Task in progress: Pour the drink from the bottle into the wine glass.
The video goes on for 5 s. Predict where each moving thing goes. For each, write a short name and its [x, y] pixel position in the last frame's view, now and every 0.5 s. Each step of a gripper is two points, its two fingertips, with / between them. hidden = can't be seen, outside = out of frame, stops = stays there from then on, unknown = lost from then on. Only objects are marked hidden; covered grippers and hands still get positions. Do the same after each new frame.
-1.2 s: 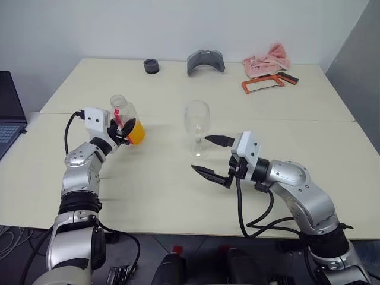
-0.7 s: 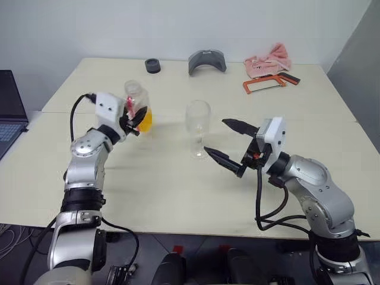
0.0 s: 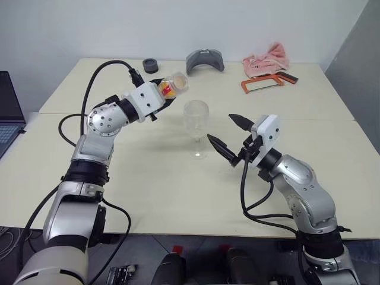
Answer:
clear bottle with red strap: [164, 91] [169, 93] [169, 80] [171, 76] [173, 74] [173, 70] [172, 69] [171, 66] [170, 62] [171, 64] [166, 76]
left gripper: [176, 96]/[164, 78] [176, 101]/[175, 81] [172, 90]/[173, 70] [173, 85]/[178, 66] [174, 83]/[180, 65] [174, 80]/[180, 62] [173, 79]/[179, 61] [171, 76]/[179, 58] [170, 72]/[178, 55] [171, 74]/[178, 56] [171, 82]/[165, 65]
right gripper: [207, 134]/[229, 115] [226, 145]/[242, 122] [226, 143]/[241, 119] [226, 144]/[242, 119] [228, 144]/[243, 120] [228, 141]/[242, 115] [224, 143]/[238, 119] [222, 145]/[236, 119] [220, 146]/[234, 120] [218, 146]/[232, 121] [212, 149]/[226, 123]

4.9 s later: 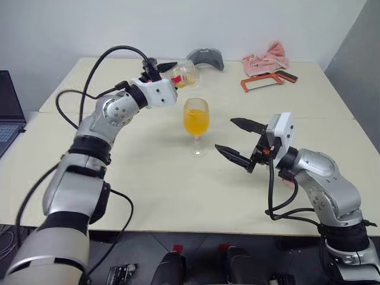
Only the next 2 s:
clear bottle with red strap: [175, 74] [136, 96] [118, 124] stops
left gripper: [176, 83]/[178, 62] [146, 97]/[126, 91] [127, 126]/[105, 126] [128, 139]/[104, 138] [130, 152]/[103, 150]
right gripper: [214, 144]/[230, 119] [195, 161]/[207, 133] [184, 164]/[198, 139] [202, 163]/[219, 145] [221, 161]/[240, 150]

